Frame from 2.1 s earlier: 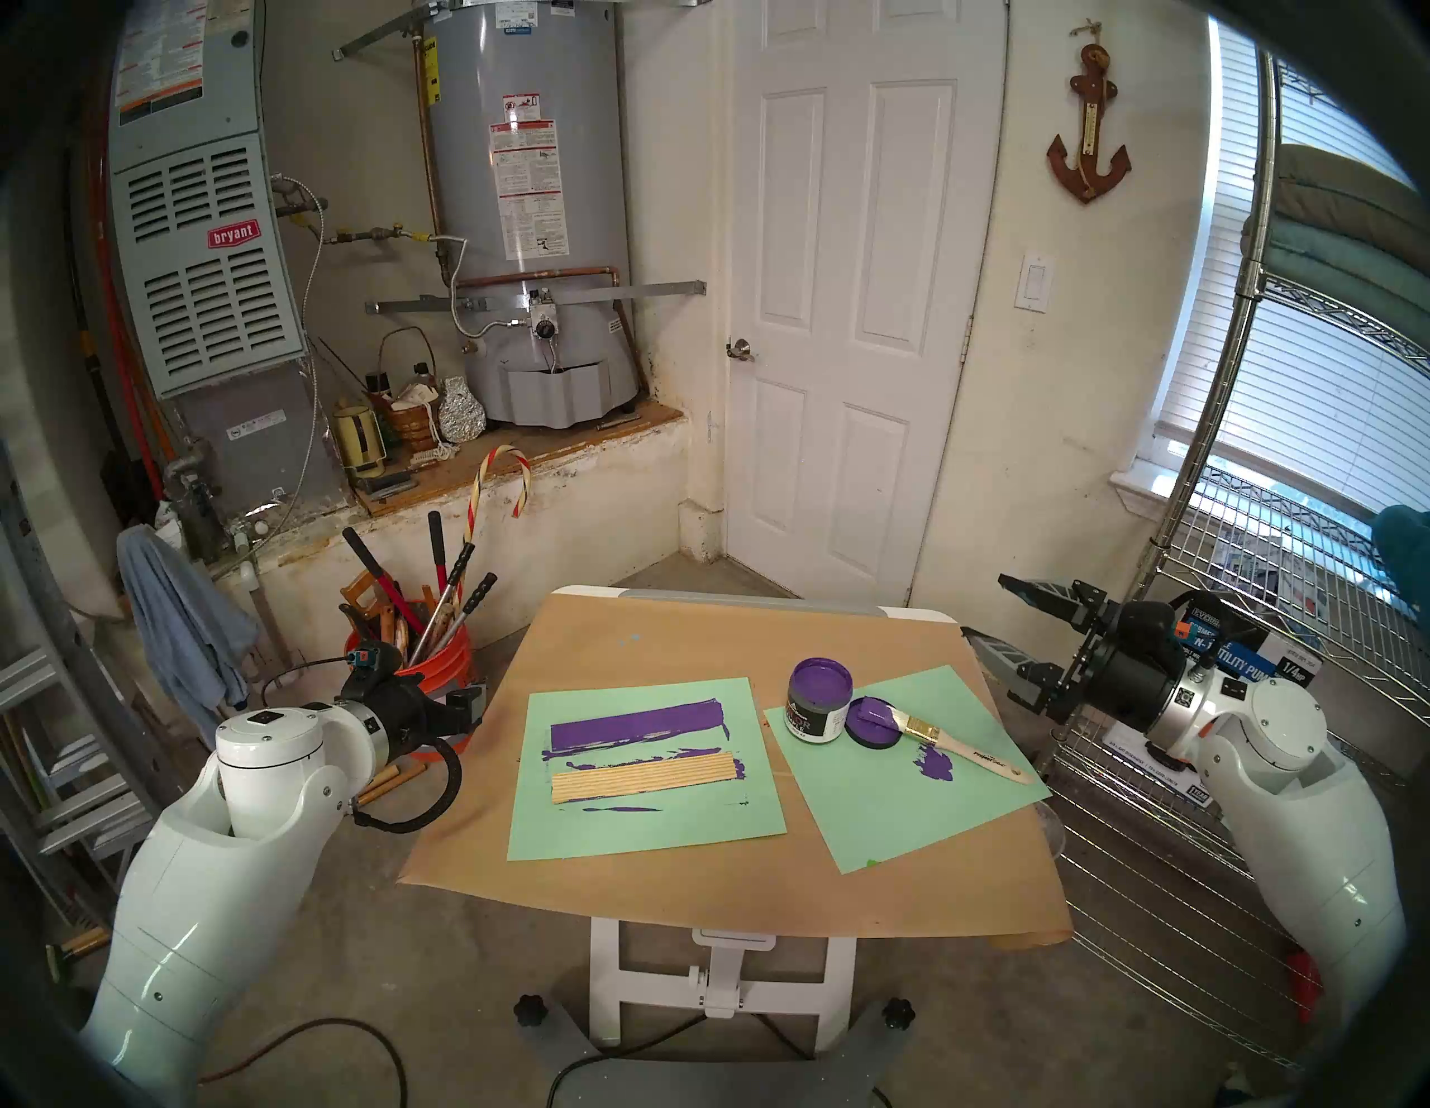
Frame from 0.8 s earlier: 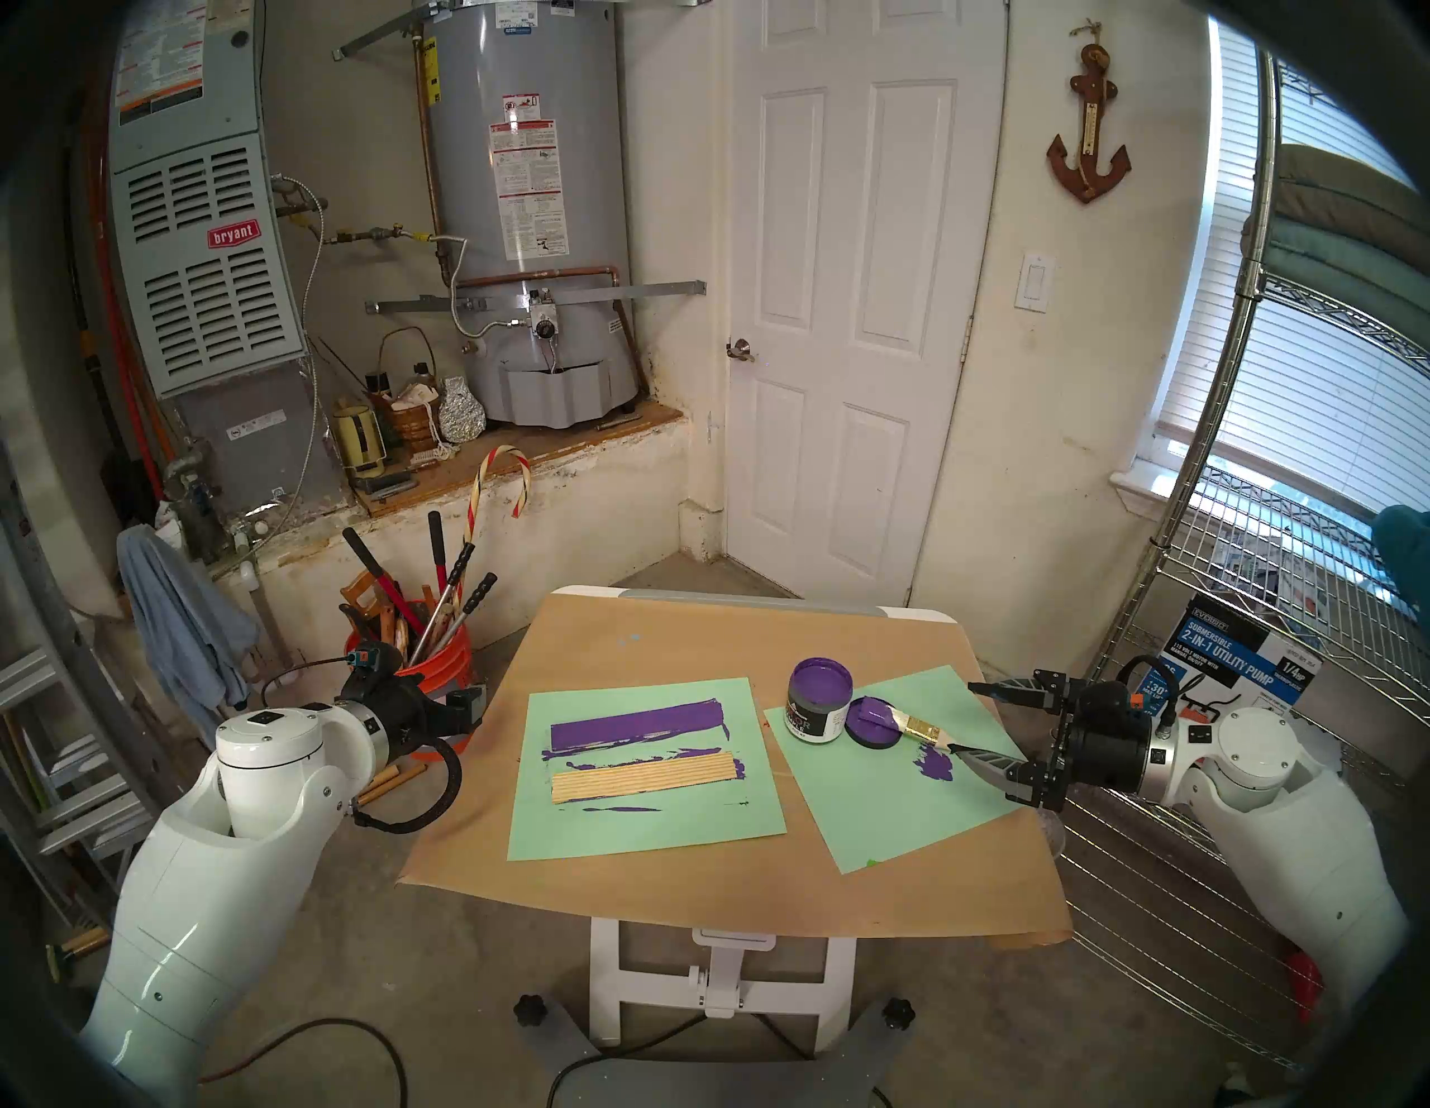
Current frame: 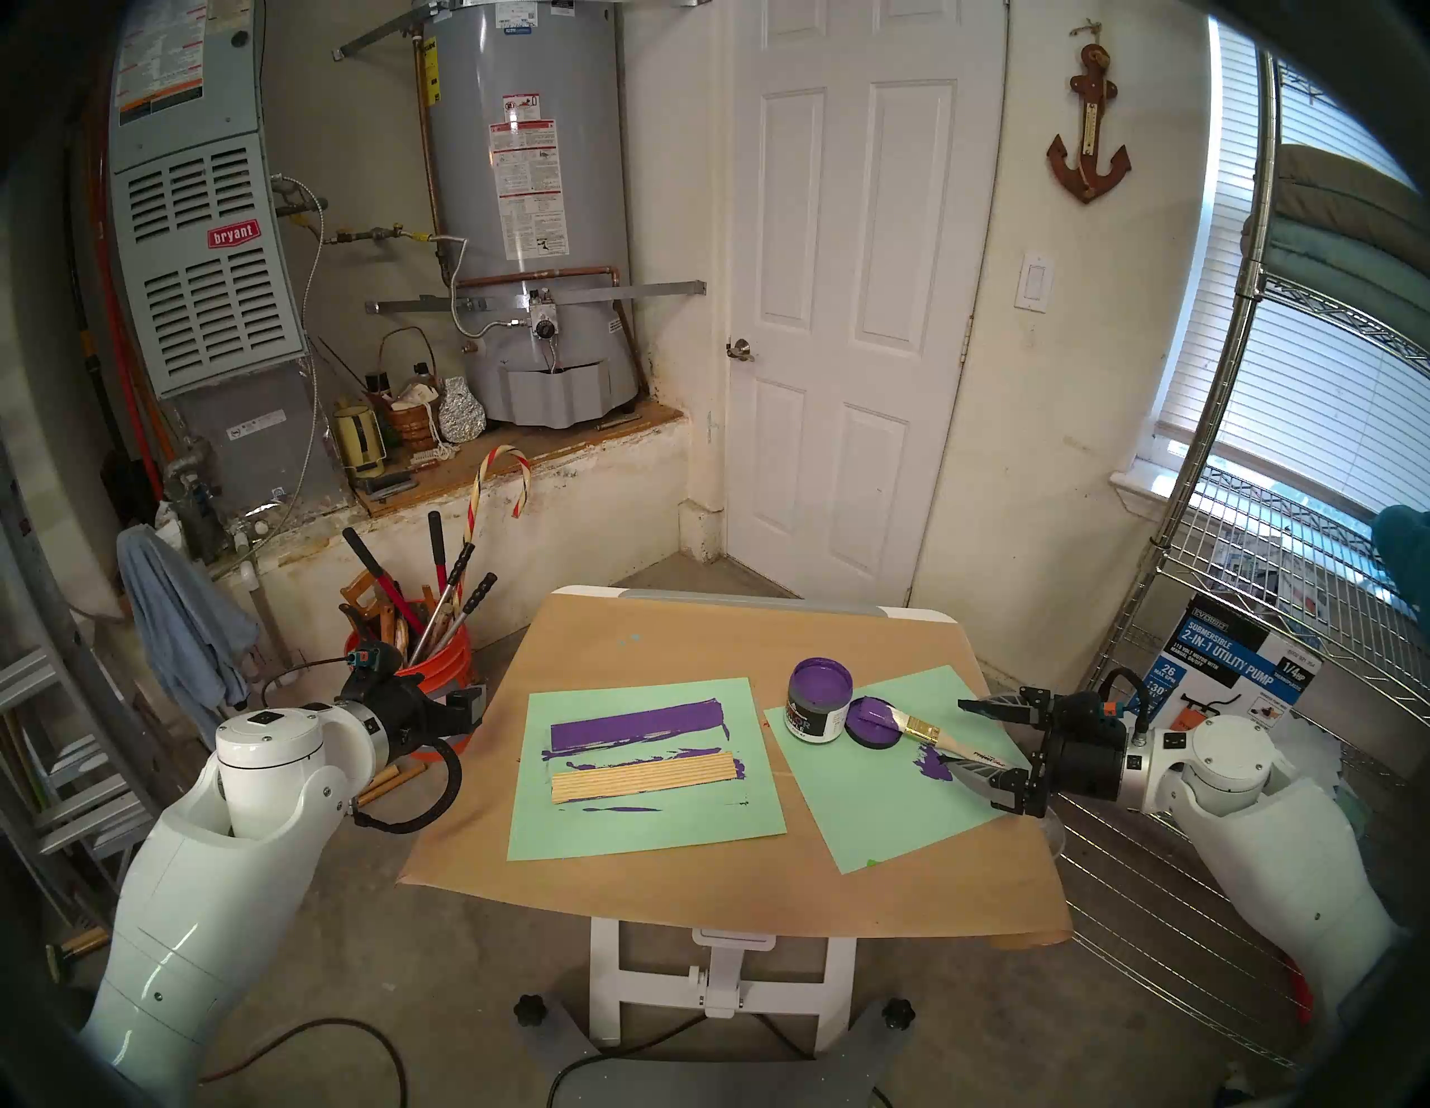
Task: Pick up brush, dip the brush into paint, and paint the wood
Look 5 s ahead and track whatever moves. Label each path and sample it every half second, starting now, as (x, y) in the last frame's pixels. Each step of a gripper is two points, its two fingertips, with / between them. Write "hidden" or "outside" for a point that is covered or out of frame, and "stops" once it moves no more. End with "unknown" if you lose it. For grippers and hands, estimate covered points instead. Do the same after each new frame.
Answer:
wooden-handled paintbrush: (941, 739) (941, 739) (941, 739) (941, 739) (941, 739) (941, 741) (951, 741) (964, 740) (975, 741) (981, 748) (987, 755)
robot's right gripper: (960, 707)/(940, 758) (960, 719)/(940, 768) (970, 718)/(952, 764) (978, 724)/(964, 765) (982, 739)/(970, 775) (974, 745)/(964, 776) (974, 751)/(968, 769) (994, 749)/(992, 758) (1018, 763)/(1016, 771) (1027, 770)/(1025, 776) (1032, 775)/(1030, 782)

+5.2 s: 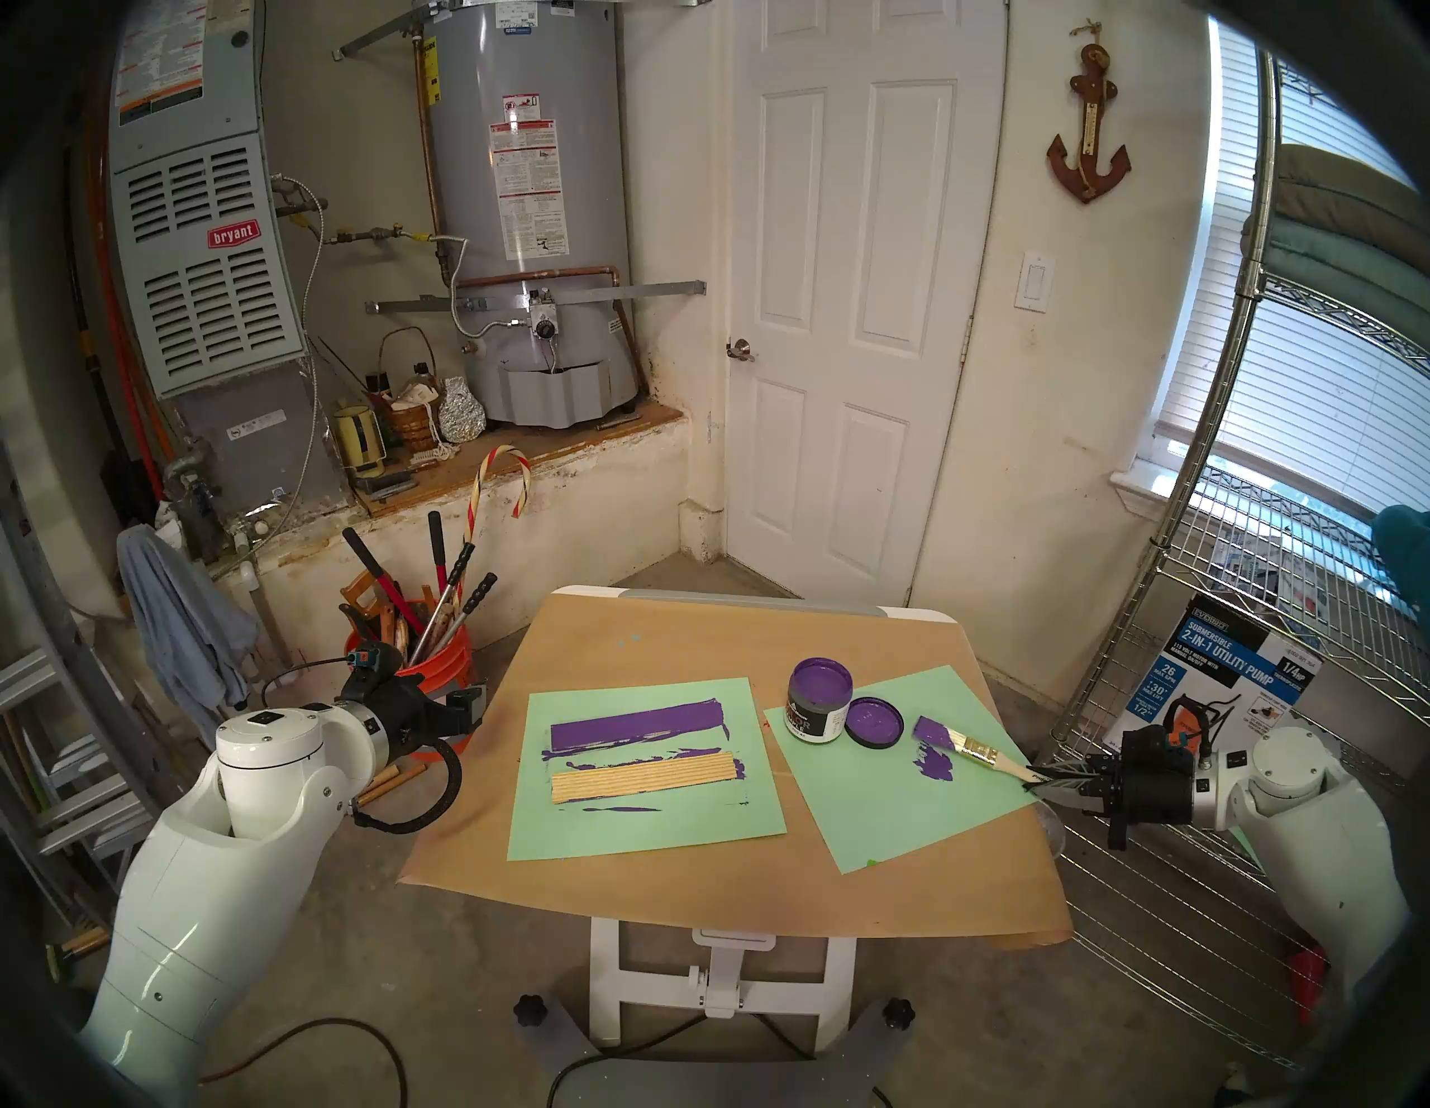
robot's right gripper: (1030, 775)/(1029, 781) (1028, 773)/(1026, 783) (1025, 775)/(1023, 785) (1024, 776)/(1020, 789) (1022, 776)/(1019, 790) (1021, 777)/(1017, 793) (1021, 776)/(1017, 793) (1021, 768)/(1014, 796) (1052, 692)/(1044, 721) (1109, 712)/(1111, 726) (1138, 764)/(1135, 767)

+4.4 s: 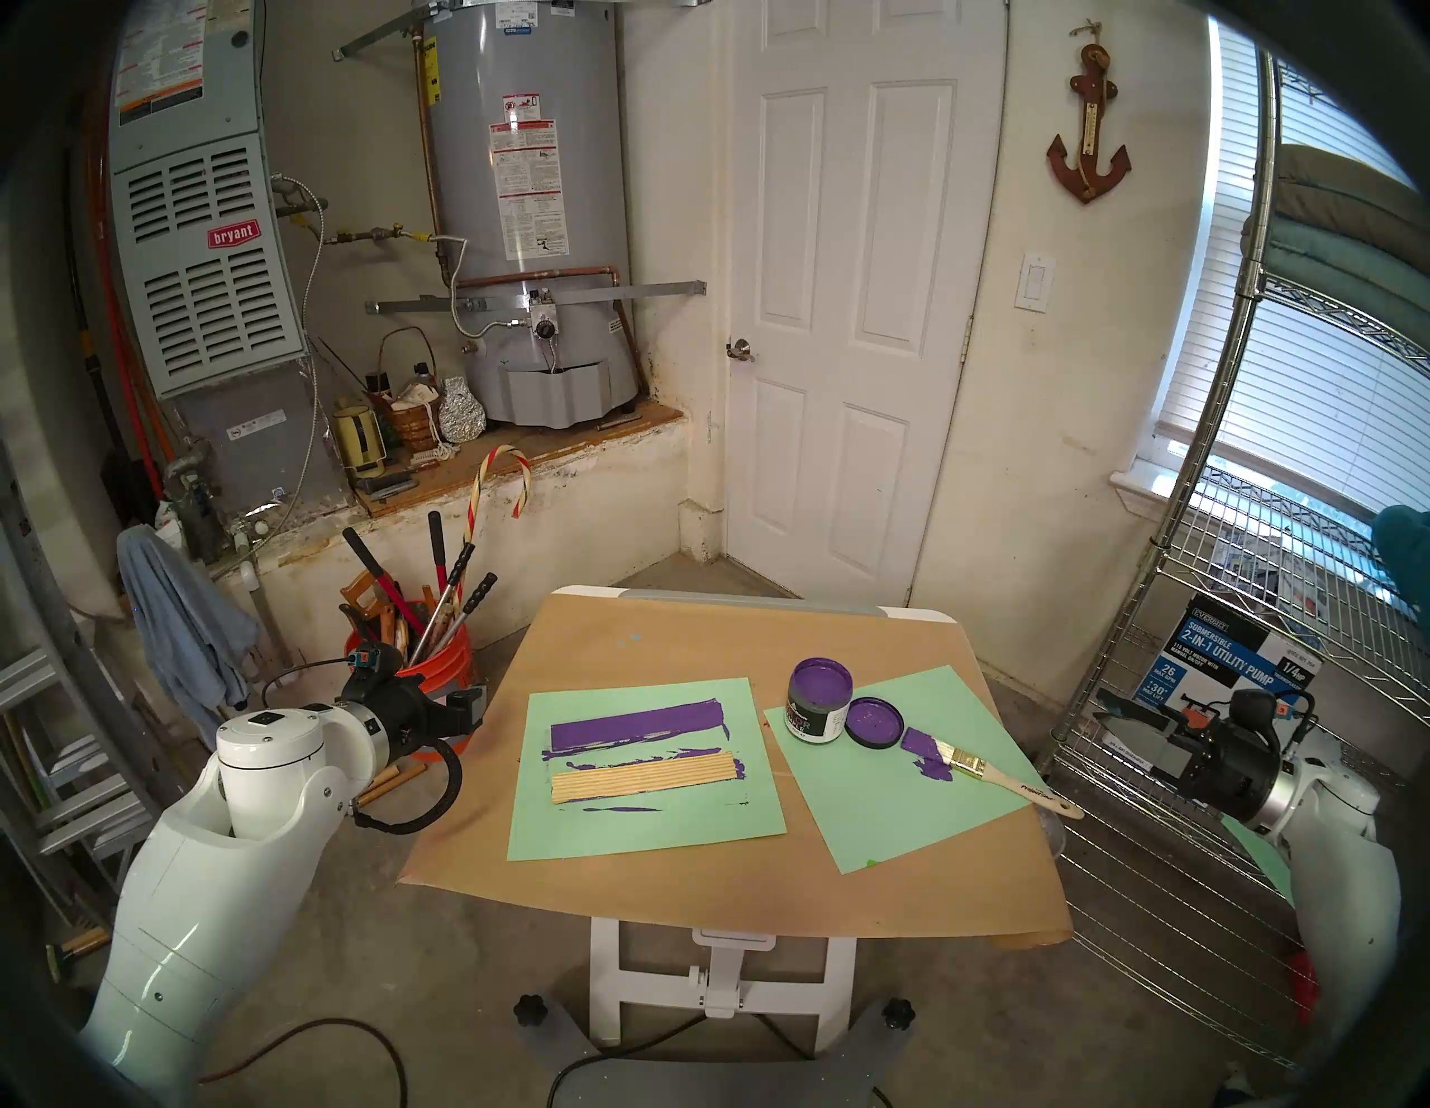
robot's right gripper: (1101, 702)/(1101, 719) (1137, 754)/(1137, 758) (1128, 795)/(1120, 791) (1104, 819)/(1090, 814) (1095, 825)/(1080, 818) (1086, 825)/(1071, 812) (1071, 823)/(1057, 807) (1060, 819)/(1046, 802) (1049, 810)/(1037, 792) stops

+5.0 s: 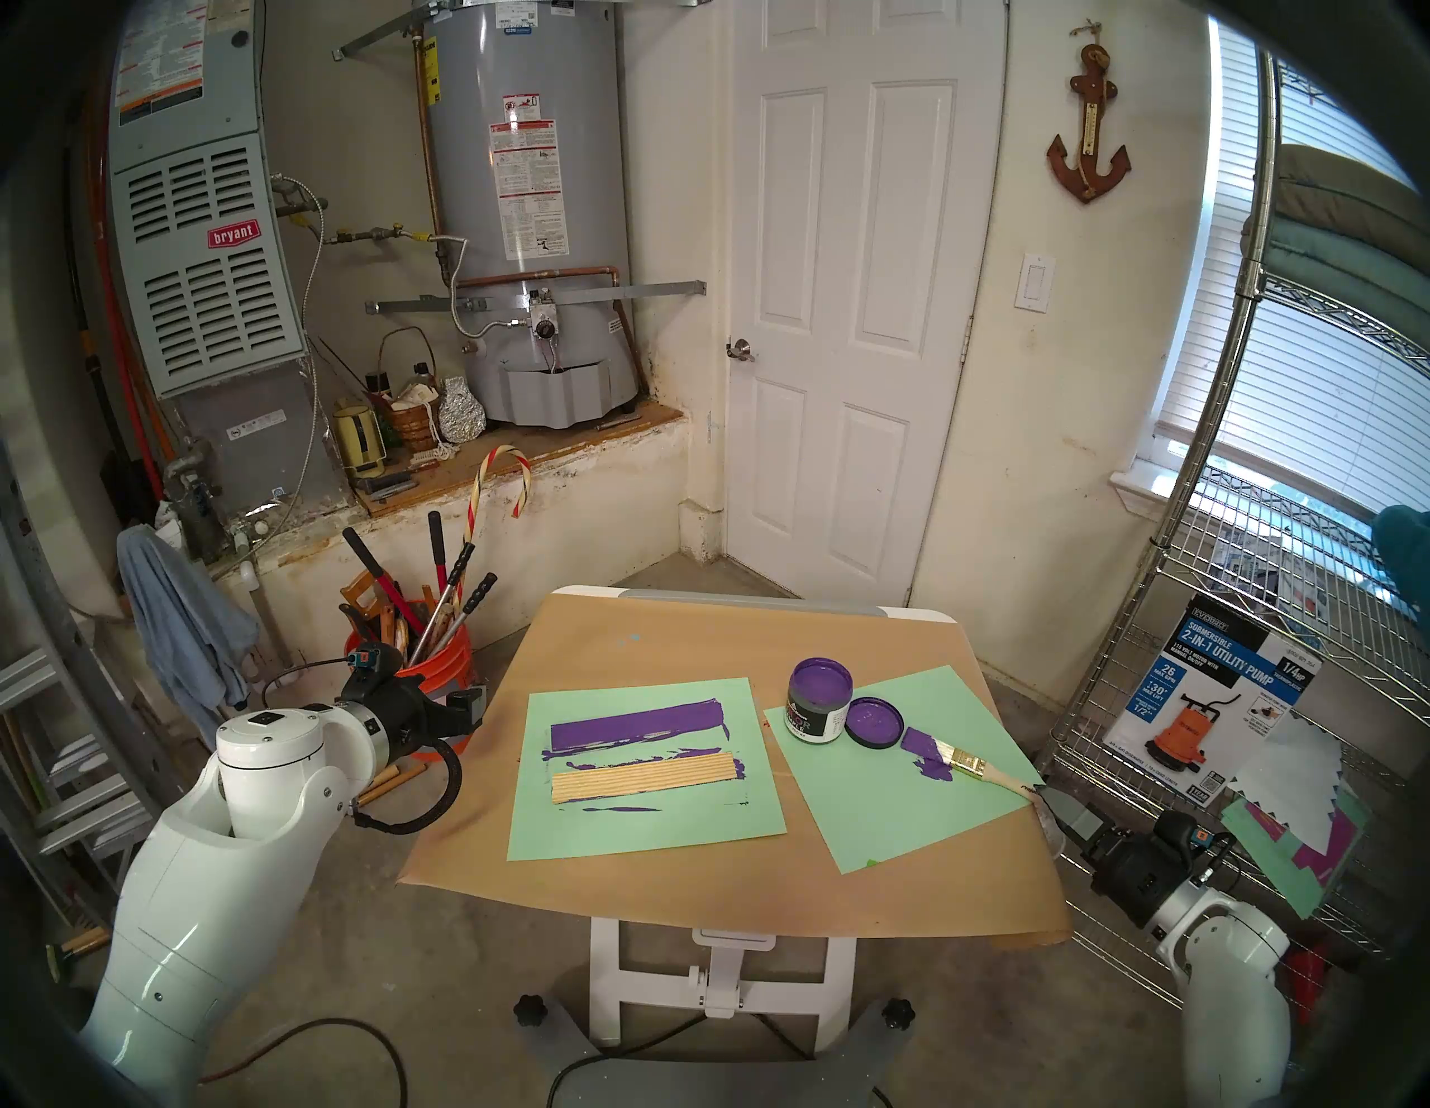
wooden-handled paintbrush: (983, 771) (990, 772) (996, 773) (1002, 759) (1009, 735) (1017, 682) (990, 651) (949, 649) (923, 636) (893, 627) (892, 638)
robot's right gripper: (1047, 803)/(1035, 785) (1046, 796)/(1038, 784) (1047, 794)/(1041, 788) (1056, 779)/(1054, 778) (1064, 749)/(1063, 749) (1087, 684)/(1086, 685) (1057, 644)/(1056, 645) (1004, 640)/(1002, 641) (979, 623)/(977, 624) (938, 613)/(936, 613) (954, 609)/(952, 610)

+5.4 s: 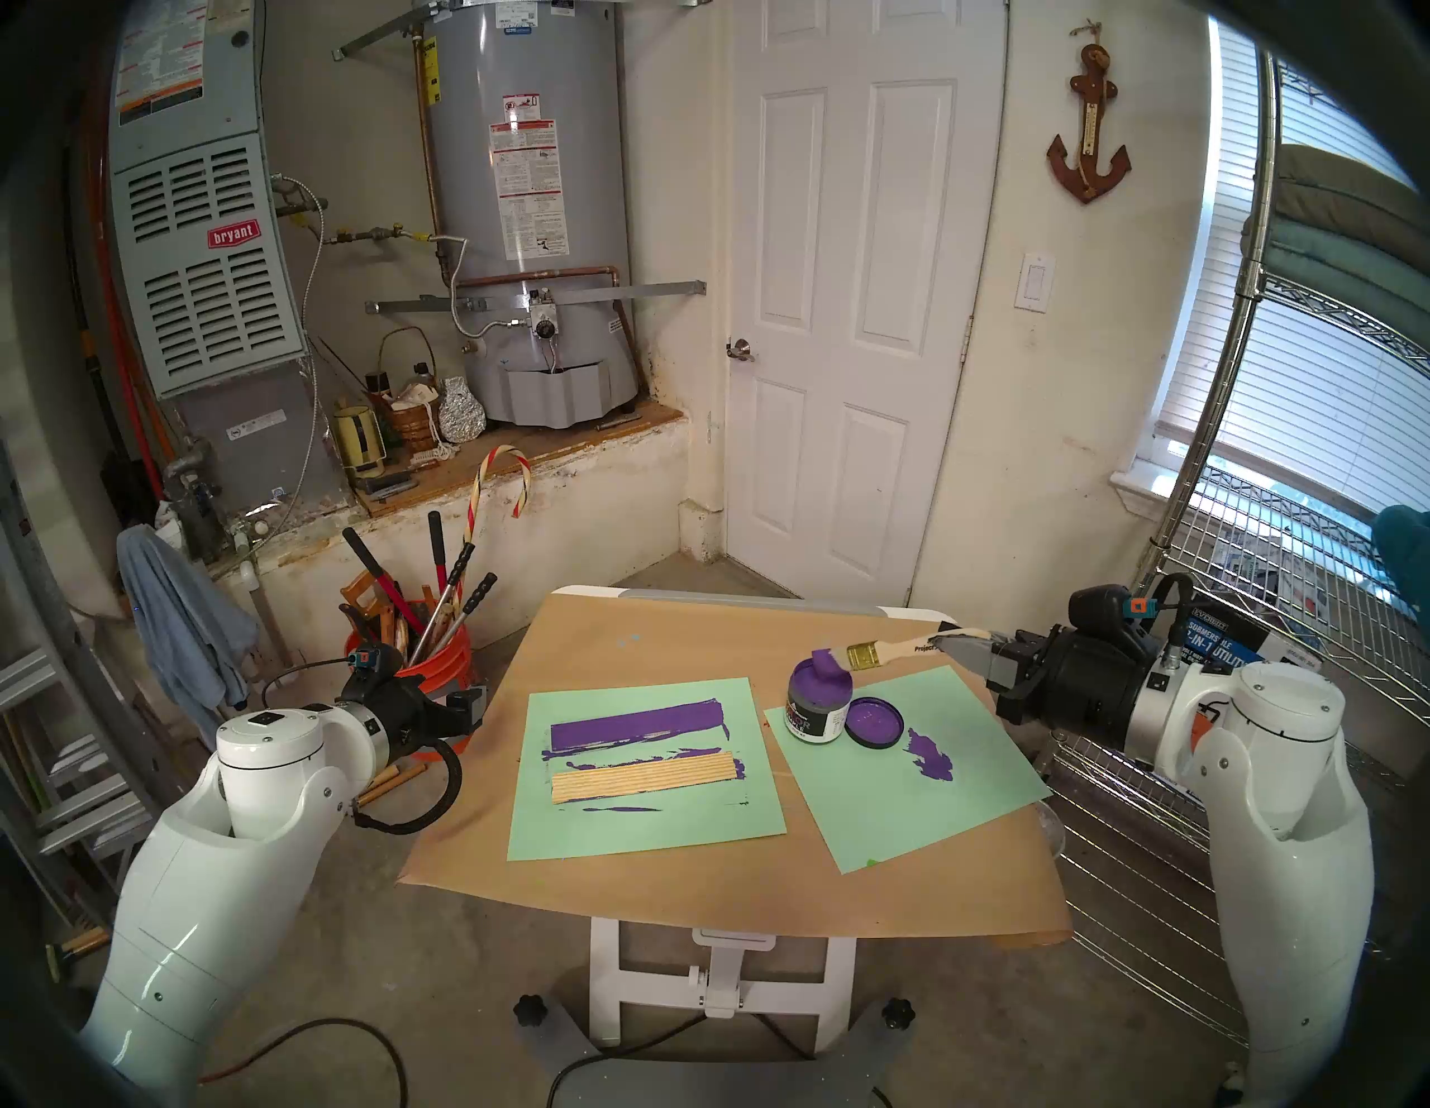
wooden-handled paintbrush: (896, 650) (885, 666) (867, 677) (865, 666) (861, 660) (862, 659) (870, 664) (871, 656) (846, 642) (751, 668) (689, 704)
robot's right gripper: (940, 638)/(939, 639) (926, 650)/(924, 651) (903, 662)/(901, 663) (907, 647)/(905, 648) (900, 641)/(899, 642) (906, 641)/(905, 642) (913, 654)/(912, 655) (927, 641)/(926, 642) (907, 626)/(905, 627) (804, 658)/(802, 658) (731, 698)/(729, 698)

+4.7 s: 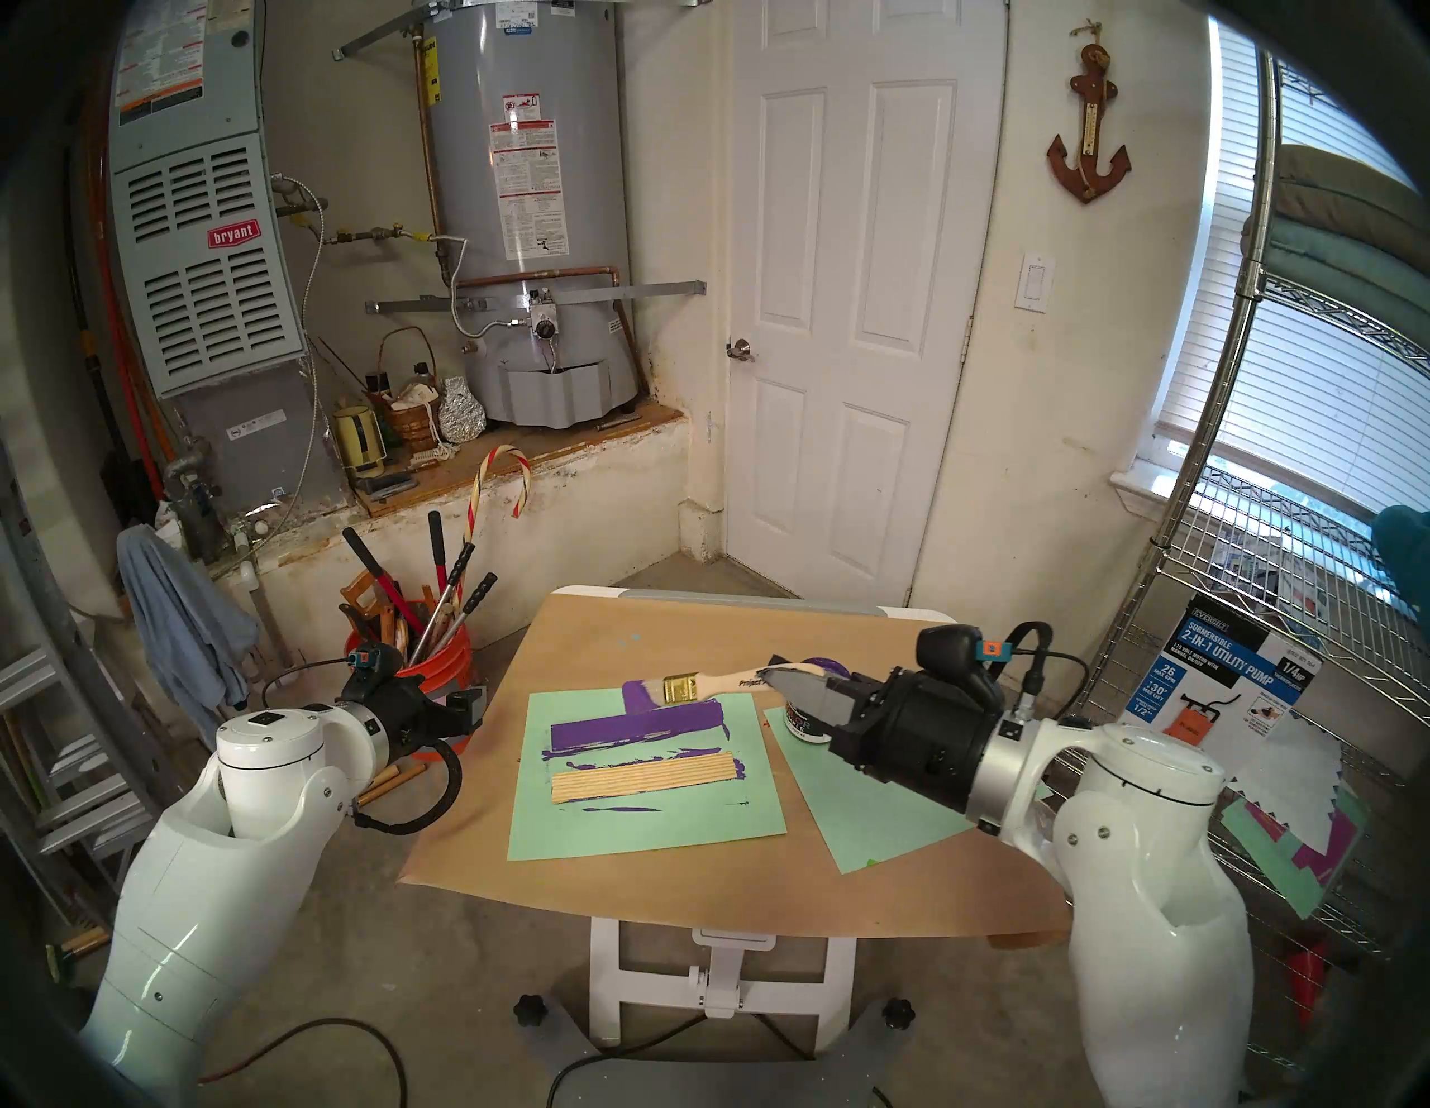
wooden-handled paintbrush: (719, 684) (673, 715) (639, 744) (628, 761) (622, 757) (626, 756) (627, 759) (633, 762) (645, 762) (655, 761) (668, 760)
robot's right gripper: (770, 674)/(768, 674) (721, 700)/(719, 701) (687, 725)/(685, 725) (672, 740)/(671, 740) (666, 736)/(664, 736) (668, 734)/(666, 735) (666, 739)/(664, 739) (680, 739)/(679, 739) (691, 743)/(689, 743) (700, 743)/(698, 743) (716, 740)/(714, 741)

